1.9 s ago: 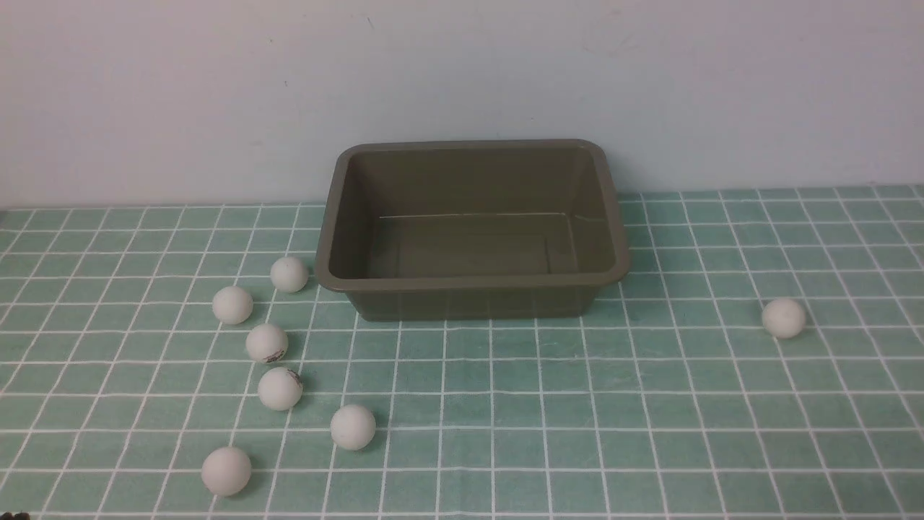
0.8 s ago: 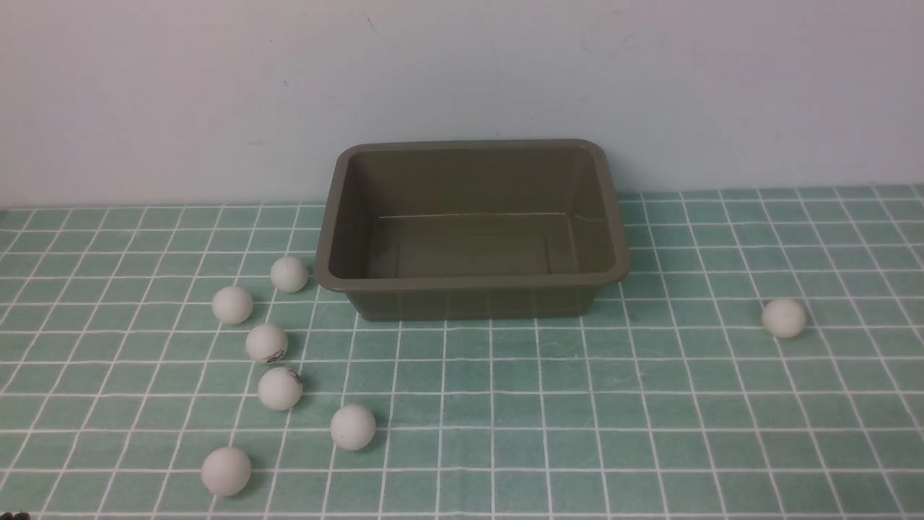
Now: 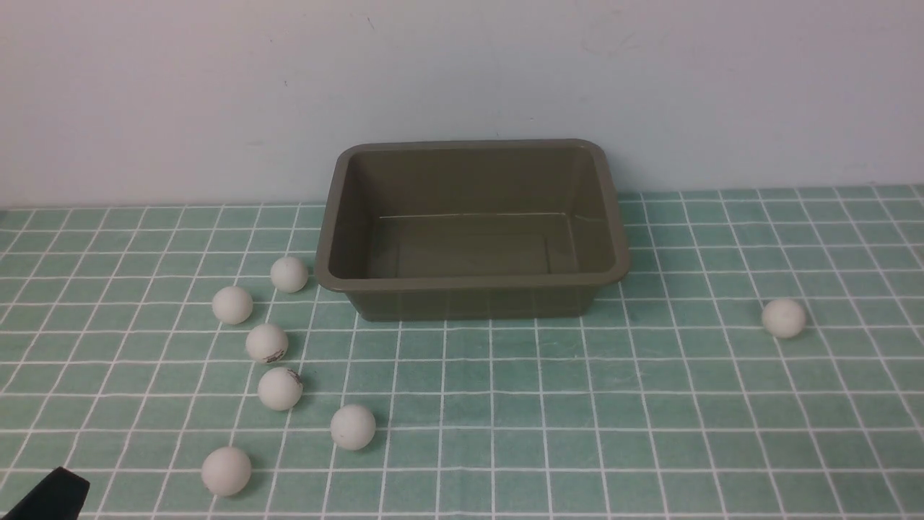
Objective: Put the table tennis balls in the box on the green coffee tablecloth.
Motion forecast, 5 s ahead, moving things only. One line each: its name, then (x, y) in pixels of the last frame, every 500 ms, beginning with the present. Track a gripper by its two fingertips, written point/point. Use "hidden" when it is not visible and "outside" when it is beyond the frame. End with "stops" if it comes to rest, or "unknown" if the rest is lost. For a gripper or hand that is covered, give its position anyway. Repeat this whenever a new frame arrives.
white table tennis ball: (784, 318) (784, 318) (784, 318) (784, 318) (784, 318) (784, 318) (784, 318) (785, 318) (787, 319) (785, 253) (671, 240)
robot's left gripper: (64, 484)/(64, 484) (44, 463)/(44, 463) outside (126, 419)/(126, 419) (137, 419)/(137, 419) (108, 469)/(108, 469) (108, 493)/(108, 493) (108, 493)/(108, 493) (105, 483)/(116, 483) (153, 448)/(208, 454) (152, 434)/(207, 443)
robot's right gripper: outside outside outside (889, 360)/(890, 360) (895, 254)/(896, 254) (848, 244)/(848, 244) (792, 259)/(813, 259) (765, 292)/(813, 290) (764, 318)/(799, 317) (729, 183)/(762, 183) (545, 225)/(574, 215)

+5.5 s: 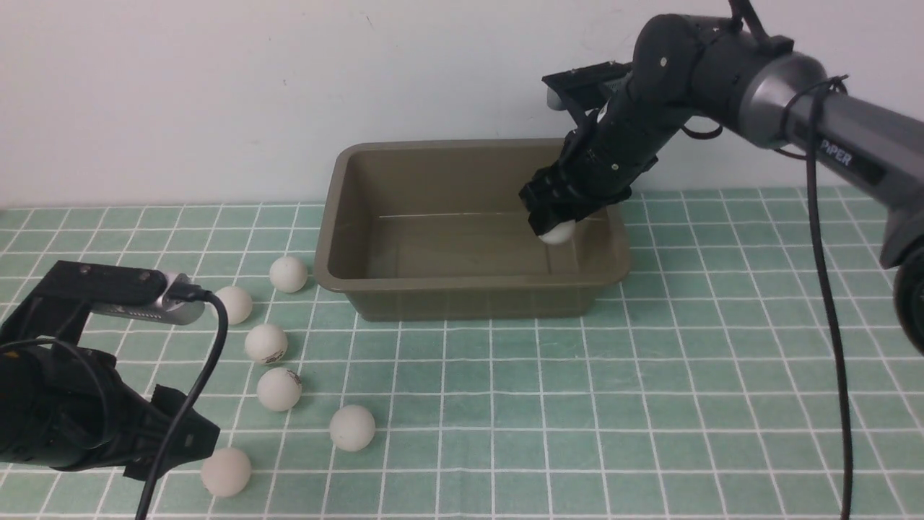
white table tennis ball: (556, 227) (541, 242) (515, 237) (479, 229) (454, 238) (449, 256) (459, 276) (474, 270) (485, 259) stops
white table tennis ball: (227, 471) (227, 471) (227, 471) (227, 471) hidden hidden hidden hidden (422, 285) (430, 287) hidden
robot's left gripper: (158, 439)/(212, 449) (172, 440)/(223, 451) (188, 434)/(238, 448) (216, 469)/(262, 484) (232, 464)/(264, 474) (286, 233)/(320, 244) (397, 243)/(427, 257) (382, 228)/(417, 244) (332, 281)/(365, 295) (332, 393)/(363, 411) (341, 391)/(381, 417)
robot's right gripper: (531, 222)/(562, 210) (584, 158)/(604, 149) outside outside outside outside outside outside outside outside outside

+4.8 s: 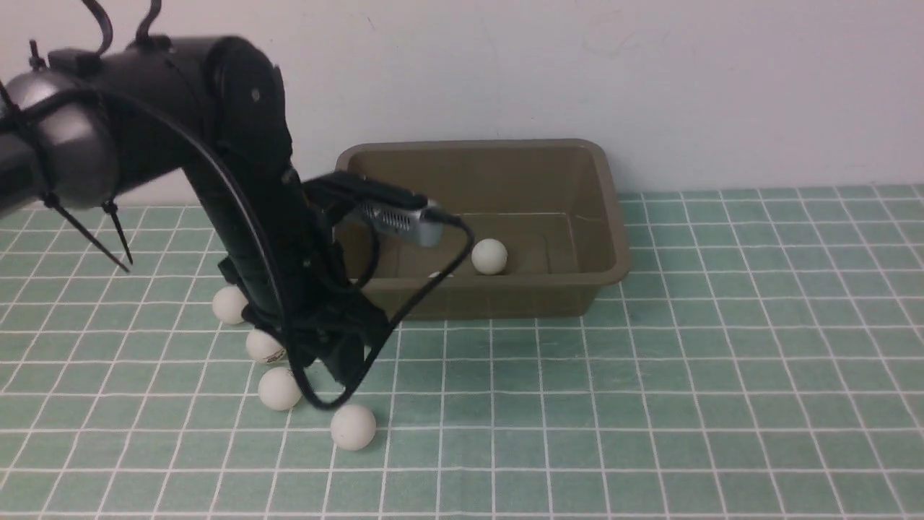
white table tennis ball: (489, 256) (489, 256) (489, 256) (489, 256) (489, 256) (489, 256) (504, 260) (552, 260) (557, 245) (562, 230) (560, 238)
white table tennis ball: (352, 428) (352, 428) (352, 428) (356, 415) (372, 342) (403, 230) (456, 220) (458, 218) (453, 218) stops
robot's left gripper: (341, 392)/(377, 414) (335, 402)/(375, 430) (336, 416)/(375, 444) (344, 421)/(372, 441) (374, 278)/(404, 297) (413, 203)/(442, 233) (346, 216)/(375, 241) (266, 173)/(301, 196) (173, 274)/(211, 296) (187, 264)/(225, 276) (209, 293)/(244, 296)

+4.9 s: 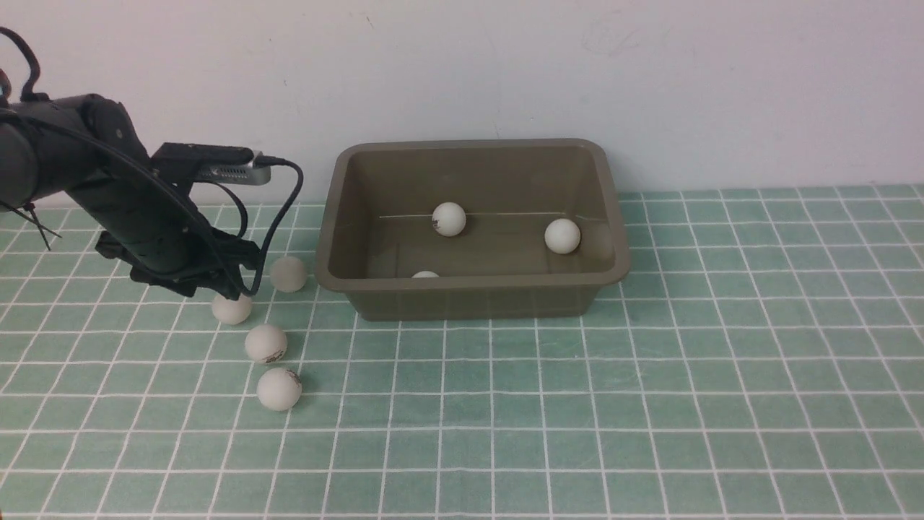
white table tennis ball: (424, 289) (424, 289) (424, 289) (432, 288) (442, 287) (455, 286) (487, 286) (519, 286) (524, 287) (496, 287) (477, 286)
white table tennis ball: (232, 305) (228, 301) (222, 297) (265, 292) (326, 286) (379, 280) (383, 269) (387, 258) (387, 258) (387, 267) (387, 267)
robot's left gripper: (203, 289)/(238, 292) (216, 301)/(250, 304) (214, 303)/(247, 305) (205, 192)/(239, 193) (391, 210)/(419, 217) (360, 173)/(393, 179) (229, 136)/(253, 139) (241, 238)/(264, 241) (263, 262)/(293, 264) (267, 262)/(297, 265) (278, 249)/(311, 253)

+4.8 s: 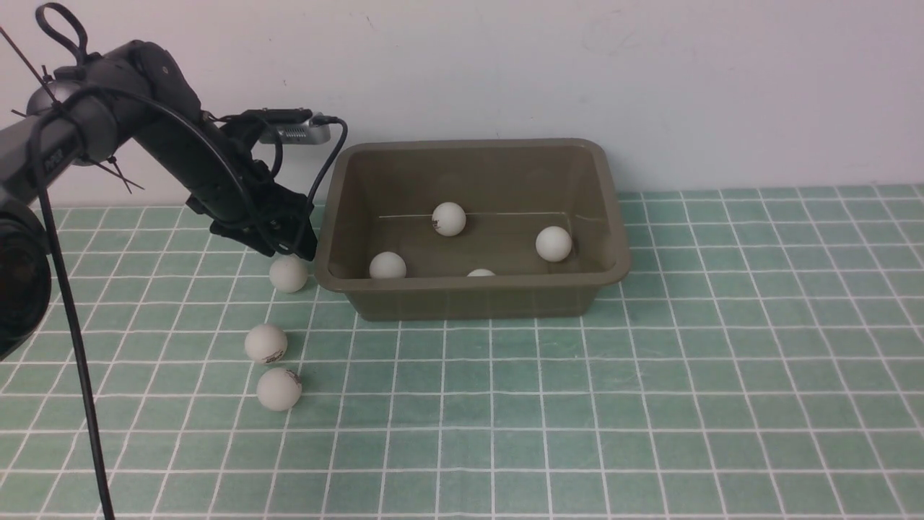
white table tennis ball: (481, 286) (471, 286) (464, 286) (456, 287) (444, 287) (438, 286) (448, 287) (447, 292) (429, 290) hidden hidden
white table tennis ball: (289, 273) (289, 273) (291, 276) (253, 211) (316, 196) (418, 221) (472, 238) (511, 233) (521, 234) (514, 242) (510, 251)
robot's left gripper: (279, 252)/(312, 255) (277, 249)/(310, 253) (281, 270)/(313, 274) (268, 278)/(294, 282) (309, 116)/(339, 119) (397, 224)/(426, 241) (257, 41)/(310, 57) (194, 297)/(244, 317) (204, 274)/(237, 286) (237, 286)/(263, 293) (247, 310)/(294, 323)

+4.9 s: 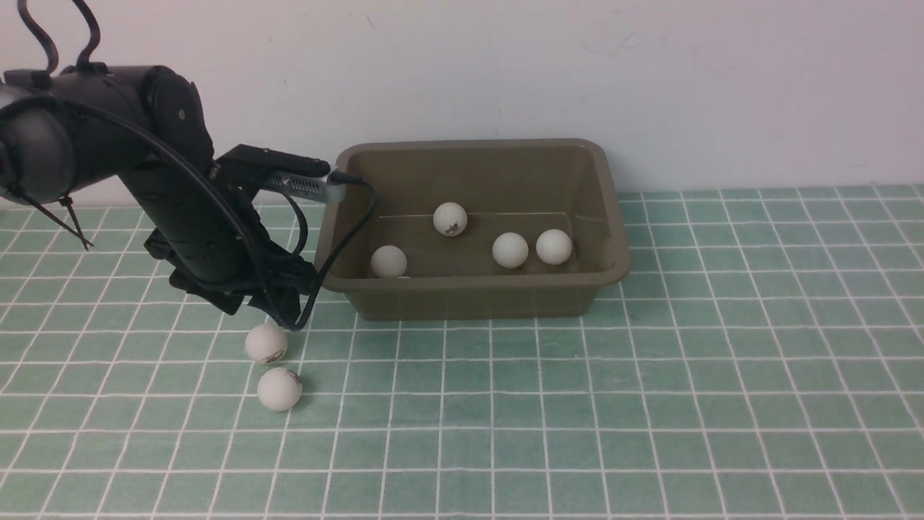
white table tennis ball: hidden hidden (432, 289) (433, 289) (429, 289) (425, 289) (444, 290) (481, 291) (515, 290) hidden hidden
white table tennis ball: (266, 344) (266, 344) (265, 344) (262, 343) (239, 277) (319, 231) (389, 254) (414, 288) (459, 293) hidden hidden
robot's left gripper: (244, 308)/(290, 320) (236, 313)/(282, 323) (240, 327)/(287, 336) (247, 340)/(292, 349) (220, 325)/(254, 335) (325, 201)/(358, 205) (393, 242)/(421, 251) (351, 214)/(391, 233) (218, 222)/(270, 240) (240, 308)/(287, 326) (257, 340)/(301, 356)

